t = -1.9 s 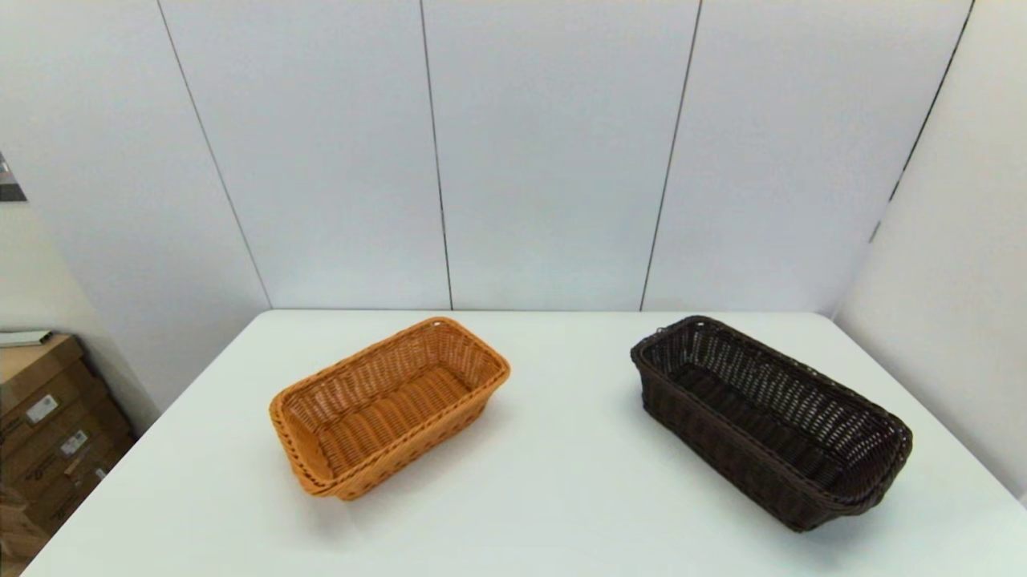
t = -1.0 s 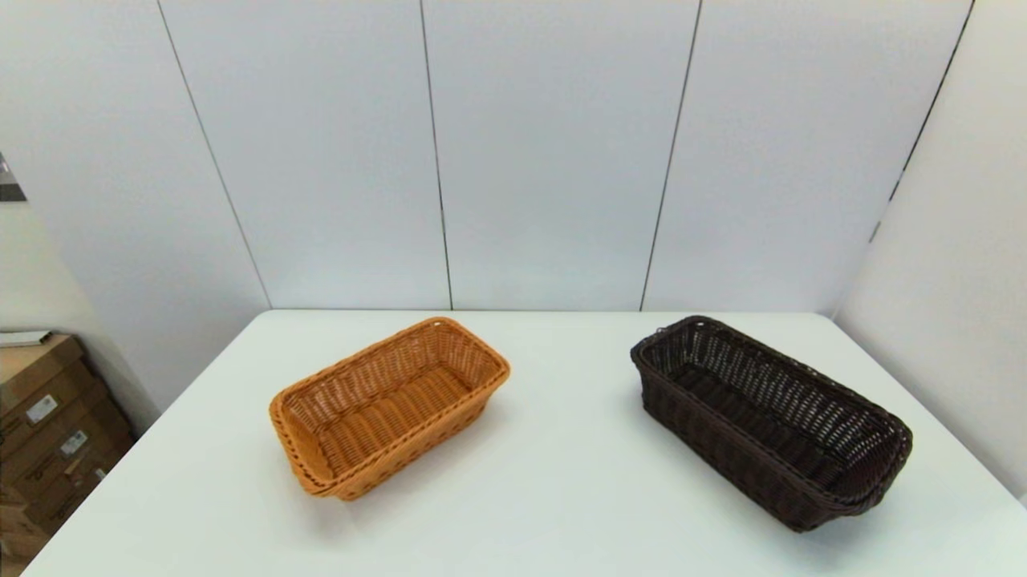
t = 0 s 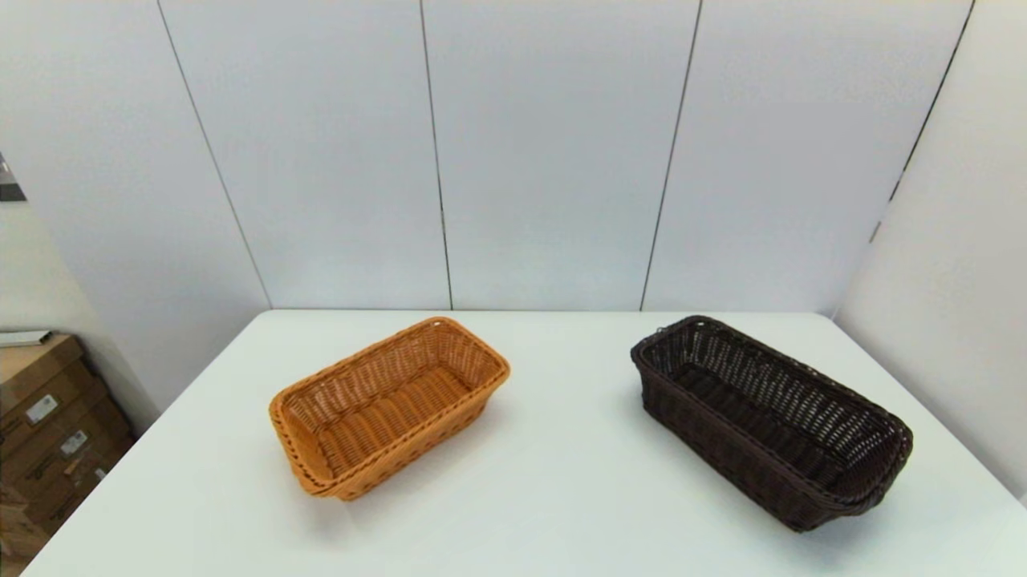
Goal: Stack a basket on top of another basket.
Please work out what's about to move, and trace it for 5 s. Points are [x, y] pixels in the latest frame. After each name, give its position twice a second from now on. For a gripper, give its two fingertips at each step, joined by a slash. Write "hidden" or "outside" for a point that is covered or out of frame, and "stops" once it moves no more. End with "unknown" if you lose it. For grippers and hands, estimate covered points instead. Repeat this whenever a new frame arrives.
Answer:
orange wicker basket: [390, 407] [390, 407] [390, 407] [390, 407] [390, 407] [392, 406] [394, 405] [391, 398] [373, 367] [371, 347] [418, 369]
robot's left gripper: outside/[2, 183] [75, 381]/[198, 314] [185, 474]/[288, 407] [226, 484]/[312, 426] [271, 486]/[345, 434] [278, 501]/[350, 451] [300, 488]/[332, 467] [312, 471]/[322, 464] [276, 421]/[286, 412] [255, 405]/[266, 398] [305, 415]/[315, 411]

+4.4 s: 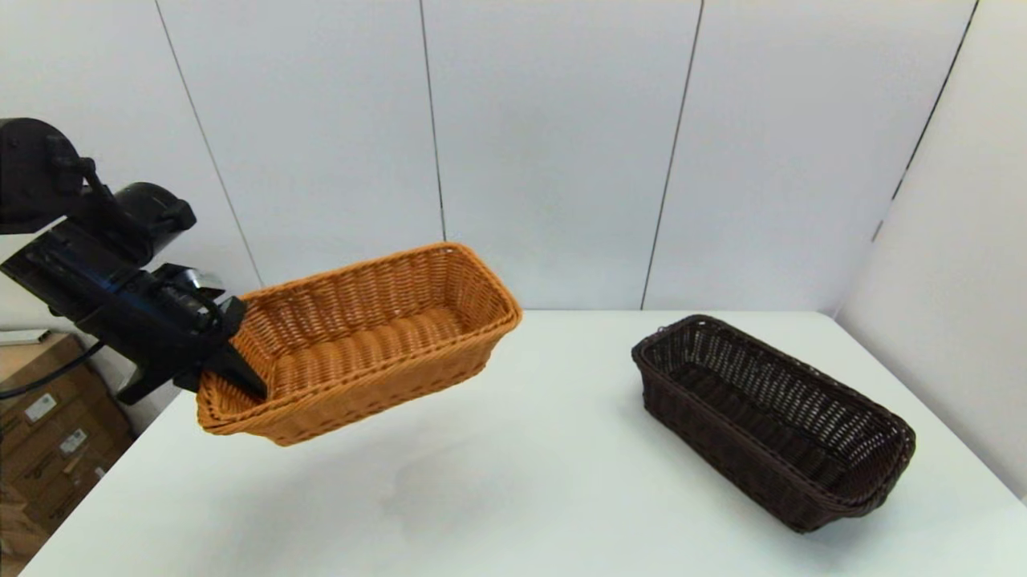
orange wicker basket: [361, 343] [409, 365] [456, 386] [497, 404] [505, 406] [505, 410] stops
robot's left gripper: [255, 403]/[265, 396] [292, 416]/[302, 412] [351, 410]/[359, 407] [395, 428]/[404, 426] [413, 422]/[420, 420] [410, 431]/[418, 429] [414, 432]/[422, 430] [416, 434]/[423, 432] [403, 435]/[436, 427] [365, 401]/[414, 383] [234, 309]/[303, 274]

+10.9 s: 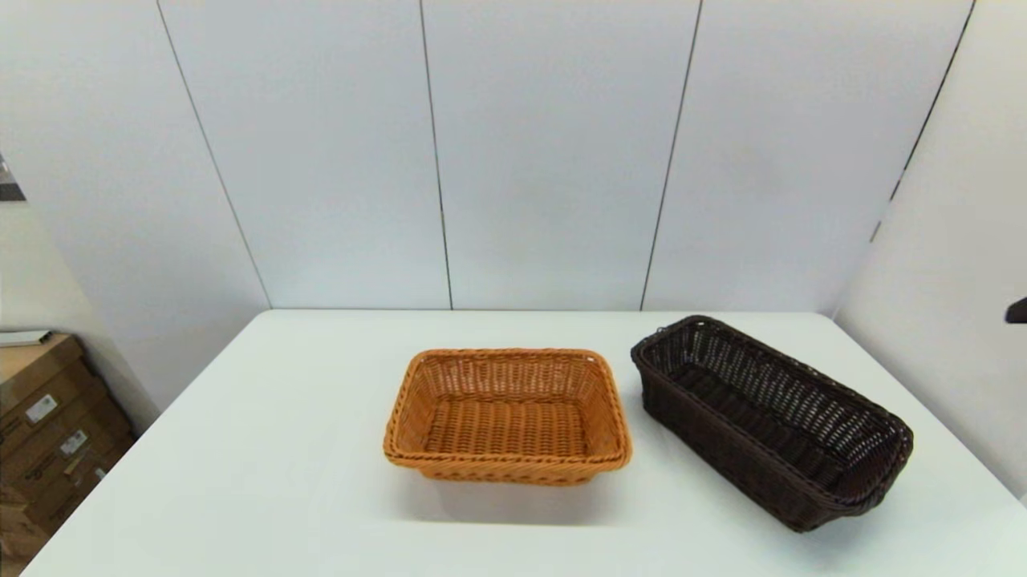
dark brown wicker basket: [770, 422] [770, 422] [770, 422] [770, 422] [770, 422] [770, 422] [768, 423] [770, 420] [833, 349] [848, 317] [765, 333]
robot's right gripper: [1008, 324]/outside [875, 392]/[996, 461] [843, 427]/[948, 502] [838, 451]/[933, 520] [810, 457]/[890, 523] [809, 468]/[879, 526] [848, 482]/[862, 493] [856, 480]/[866, 489] [944, 397]/[955, 406] [984, 353]/[996, 363] [897, 347]/[909, 353]

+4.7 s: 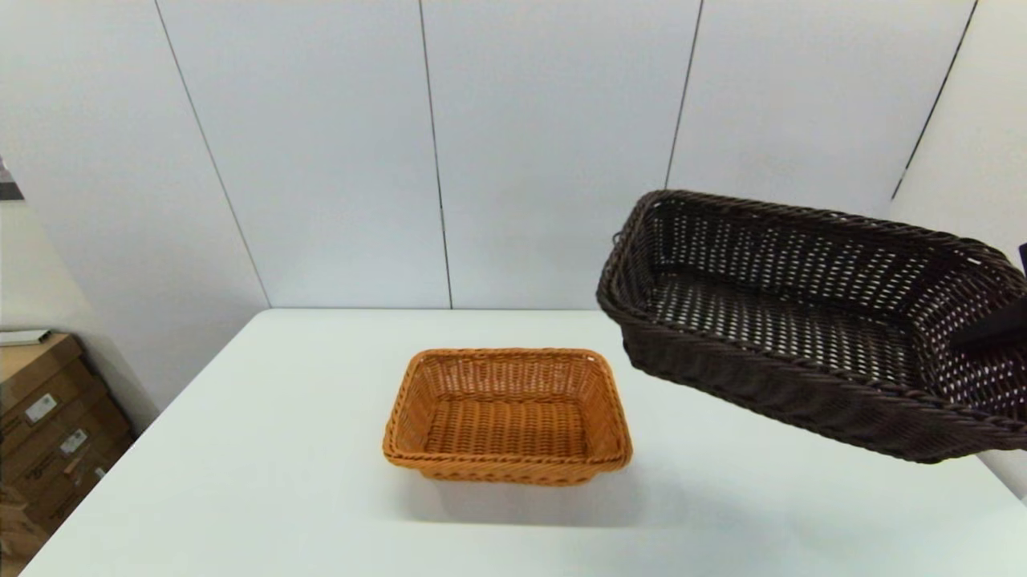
dark brown wicker basket: [830, 324] [708, 342] [568, 317] [503, 339] [493, 352] [502, 355] [501, 364] [500, 374] [502, 382] stops
robot's right gripper: [957, 350]/[969, 359] [833, 344]/[843, 349] [694, 306]/[704, 310] [611, 332]/[621, 335] [595, 341]/[604, 343] [601, 347]/[609, 350] [597, 360]/[605, 362] [595, 371]/[603, 373] [593, 380]/[601, 383] [590, 378]/[607, 383] [605, 345]/[650, 360]

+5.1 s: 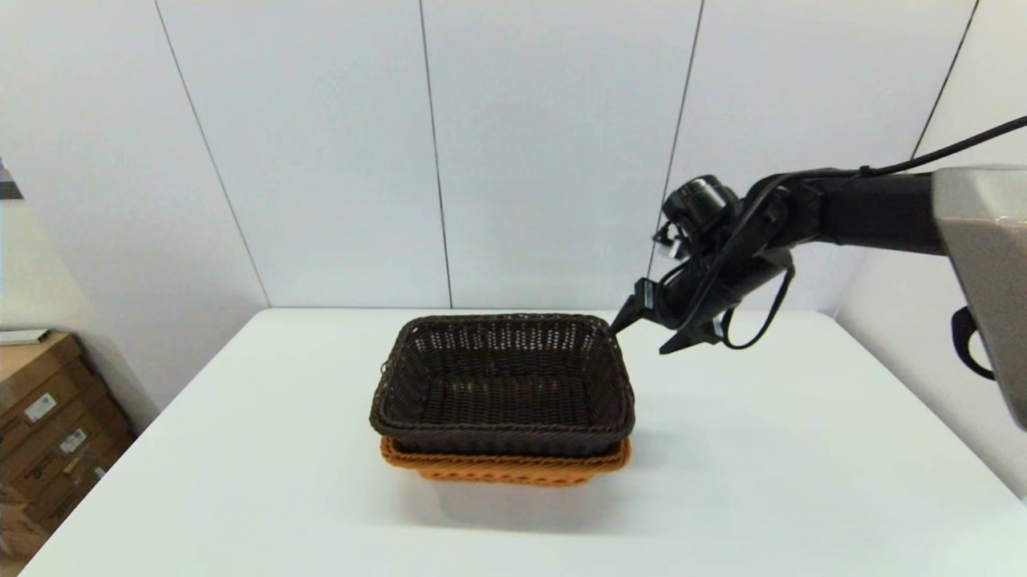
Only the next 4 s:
robot's right gripper: [613, 336]/[660, 353] [699, 275]/[758, 302] [877, 236]/[970, 262] outside outside outside outside outside outside

